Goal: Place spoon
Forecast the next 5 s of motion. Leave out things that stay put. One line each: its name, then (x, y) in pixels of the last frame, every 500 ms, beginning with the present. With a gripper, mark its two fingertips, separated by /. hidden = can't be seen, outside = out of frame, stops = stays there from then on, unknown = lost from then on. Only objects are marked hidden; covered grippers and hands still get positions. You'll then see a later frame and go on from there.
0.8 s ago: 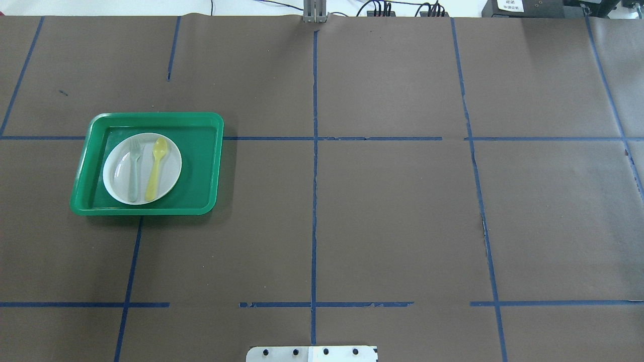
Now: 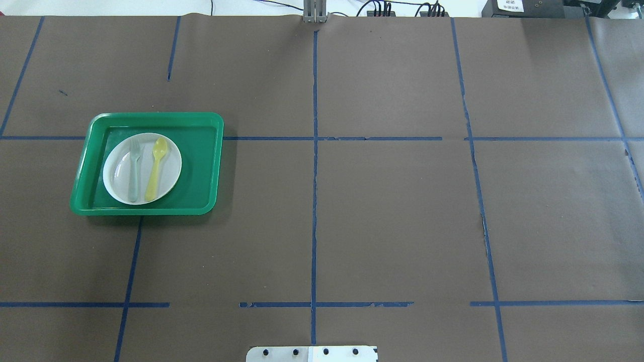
robot's left gripper: outside outside outside (65, 136)/(102, 138) (114, 155)/(149, 157) (135, 164)/(158, 166) (142, 173)/(163, 175) (145, 174)/(161, 176) (146, 175)/(161, 177) (150, 176)/(159, 177) (149, 171)/(156, 172)

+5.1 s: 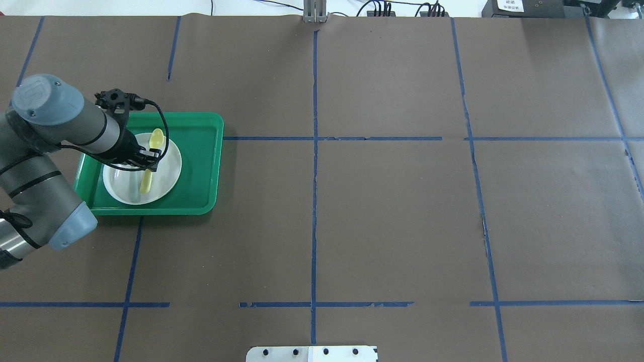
yellow plastic spoon: (152, 159) (160, 146) (190, 163) (195, 172) stops
robot's left gripper: (147, 167)/(154, 168) (156, 153)/(163, 153) (186, 173)/(194, 172) (191, 181)/(199, 181) (192, 184)/(200, 183) (190, 183)/(202, 182) (177, 156)/(193, 153) (104, 128)/(144, 124) outside/(8, 117) outside outside

